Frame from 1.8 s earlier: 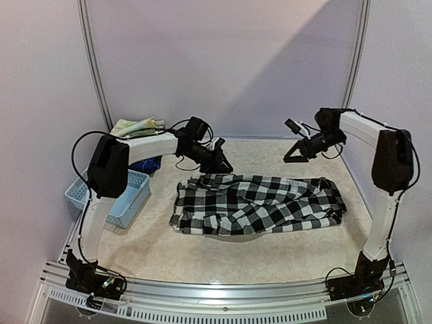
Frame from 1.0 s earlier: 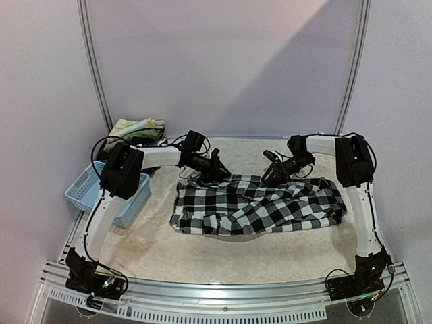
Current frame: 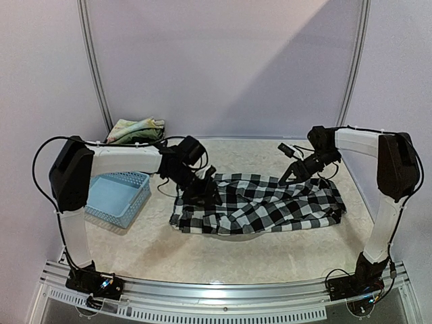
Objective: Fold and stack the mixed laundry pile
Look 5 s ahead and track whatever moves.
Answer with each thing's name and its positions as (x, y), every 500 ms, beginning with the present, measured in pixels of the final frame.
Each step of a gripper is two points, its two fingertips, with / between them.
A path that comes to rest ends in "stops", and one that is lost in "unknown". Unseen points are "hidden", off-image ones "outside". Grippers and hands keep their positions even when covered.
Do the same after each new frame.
robot's left gripper: (211, 207)/(221, 204) (203, 223)/(213, 220) (218, 210)/(218, 210) (242, 196)/(242, 196) (250, 193)/(250, 193) (230, 216)/(234, 215) (233, 196)/(242, 195) (263, 185)/(269, 182) (265, 195)/(270, 192) (260, 196)/(265, 194) (257, 190)/(262, 189)
robot's right gripper: (280, 184)/(284, 183) (283, 184)/(286, 182) (286, 185)/(289, 183) (301, 173)/(305, 171) (301, 175)/(307, 172) (302, 176)/(308, 172) (302, 177)/(309, 172) (308, 182)/(313, 180) (309, 187)/(312, 186) (313, 185)/(313, 186) (315, 182)/(318, 182)

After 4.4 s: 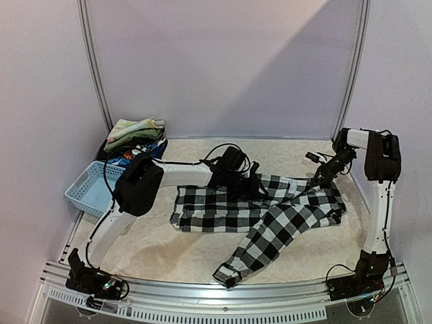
black and white checkered shirt: (258, 211) (258, 210) (258, 209) (258, 209) (258, 209) (258, 209) (258, 209) (258, 209) (258, 205) (258, 200) (259, 197)
robot's left gripper: (261, 196)/(266, 194) (259, 195)/(263, 194) (249, 198)/(257, 199) (235, 253)/(236, 269) (227, 282)/(224, 294) (234, 280)/(231, 291) (236, 276)/(233, 288) (232, 276)/(232, 279) (241, 255)/(241, 255) (262, 178)/(262, 178) (263, 149)/(263, 149)
robot's right gripper: (313, 186)/(313, 186) (313, 185)/(315, 186) (315, 170)/(318, 170) (314, 178)/(317, 177) (314, 178)/(316, 177) (314, 178)/(316, 177) (314, 178)/(316, 177) (313, 178)/(316, 177) (318, 178)/(320, 177) (326, 179)/(332, 173) (328, 176)/(337, 168)

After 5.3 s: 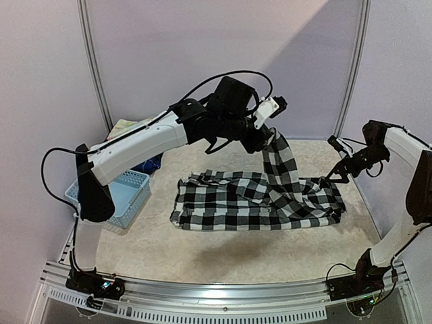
robot's left gripper: (268, 135)/(268, 135) (285, 127)/(285, 127) (261, 145)/(261, 145) (229, 180)/(229, 180) (205, 185)/(202, 189) (198, 159)/(206, 166) (196, 209)/(202, 207) (221, 195)/(223, 195) (211, 218)/(213, 218) (212, 214)/(215, 214) (211, 200)/(214, 206)
robot's right gripper: (327, 180)/(336, 172) (326, 184)/(333, 177) (325, 192)/(332, 185) (323, 194)/(330, 188) (323, 193)/(330, 187) (321, 185)/(328, 180) (315, 175)/(321, 177) (295, 203)/(299, 204) (295, 210)/(302, 212) (298, 201)/(307, 204) (324, 163)/(335, 157)

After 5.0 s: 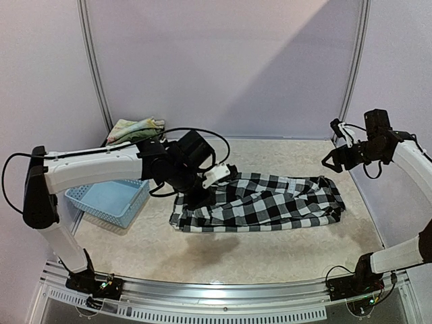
black and white checkered shirt: (256, 202) (256, 202) (256, 202) (256, 202) (256, 202) (257, 202) (257, 202) (257, 202) (257, 198) (244, 198) (244, 198)
robot's left gripper: (211, 198)/(214, 203) (217, 203)/(219, 208) (244, 161)/(250, 165) (249, 184)/(255, 185) (237, 187)/(242, 187) (237, 185)/(241, 185) (235, 153)/(240, 154) (220, 191)/(225, 194) (213, 203)/(217, 206) (216, 217)/(220, 224) (217, 228)/(219, 233)
robot's right gripper: (322, 164)/(336, 157) (315, 174)/(320, 172) (307, 182)/(314, 180) (312, 184)/(317, 183) (315, 190)/(315, 190) (316, 194)/(318, 195) (320, 174)/(323, 173) (308, 188)/(311, 188) (305, 180)/(309, 178) (282, 166)/(284, 162) (303, 145)/(310, 139)

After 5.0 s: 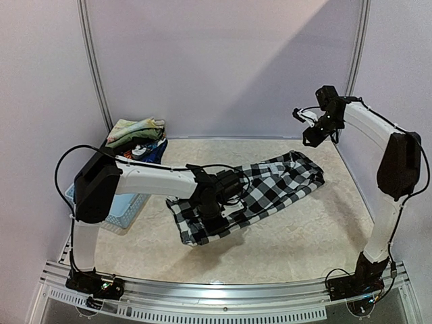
black and white checkered shirt: (244, 198) (246, 200) (244, 208) (242, 215) (242, 214) stops
robot's left gripper: (217, 229)/(219, 232) (225, 235)/(226, 236) (242, 244)/(243, 245) (258, 251)/(259, 252) (268, 249)/(269, 249) (271, 238)/(276, 244) (220, 196)/(231, 204) (189, 230)/(200, 231) (199, 232)/(206, 231) (209, 232)/(209, 232) (220, 227)/(220, 227)
robot's right gripper: (304, 145)/(310, 140) (303, 189)/(307, 186) (297, 182)/(300, 180) (281, 176)/(284, 173) (272, 172)/(275, 169) (275, 161)/(282, 155) (289, 173)/(296, 165) (274, 231)/(273, 218) (273, 249)/(270, 233) (273, 254)/(269, 240) (270, 248)/(268, 243)

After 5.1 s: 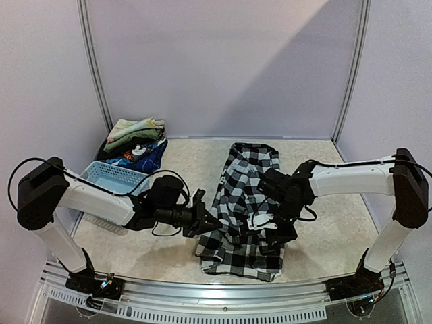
robot's left gripper: (222, 226)/(222, 226) (209, 240)/(216, 237) (192, 231)/(198, 248) (209, 245)/(207, 263) (220, 252)/(217, 269) (225, 260)/(223, 270) (236, 260)/(237, 269) (222, 214)/(232, 233) (212, 181)/(231, 204) (211, 244)/(212, 269) (225, 255)/(223, 278)
robot's right gripper: (270, 249)/(268, 243) (276, 245)/(271, 227) (280, 214)/(285, 184) (281, 213)/(286, 189) (285, 232)/(284, 211) (287, 268)/(280, 244) (290, 270)/(281, 243) (286, 257)/(280, 226) (285, 212)/(287, 188) (291, 270)/(283, 243) (286, 277)/(276, 252)

